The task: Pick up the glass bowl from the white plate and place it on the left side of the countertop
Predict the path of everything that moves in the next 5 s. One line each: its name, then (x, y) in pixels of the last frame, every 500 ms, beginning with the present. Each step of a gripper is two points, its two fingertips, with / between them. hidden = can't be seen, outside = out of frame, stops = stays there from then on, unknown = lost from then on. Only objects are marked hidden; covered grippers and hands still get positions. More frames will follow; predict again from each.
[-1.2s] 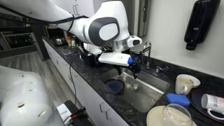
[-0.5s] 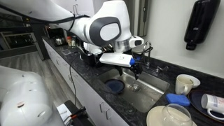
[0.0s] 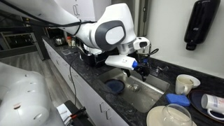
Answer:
clear glass bowl: (177, 118) (177, 118) (177, 118) (177, 118) (173, 118) (174, 116) (183, 112) (171, 99) (147, 80) (125, 67) (110, 64)
black robot gripper: (128, 77)/(144, 81) (139, 85)/(155, 90) (149, 93)/(165, 100) (154, 99)/(170, 109) (155, 105)/(166, 113) (161, 107)/(166, 110) (172, 103)/(175, 105) (162, 91)/(165, 92) (139, 74)/(142, 74) (119, 62)/(121, 63) (105, 60)/(107, 61)

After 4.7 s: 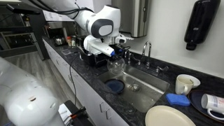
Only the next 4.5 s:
clear glass bowl: (116, 65) (105, 64) (105, 64) (101, 64) (96, 63) (93, 63) (92, 65) (91, 66) stops
black robot gripper: (112, 61)/(113, 61) (100, 60)/(102, 60) (100, 60)/(102, 61) (96, 60)/(98, 60) (92, 59)/(94, 60) (89, 59)/(90, 60) (88, 61)/(89, 62) (86, 62)/(89, 64) (84, 62)/(91, 64) (83, 62)/(92, 64)

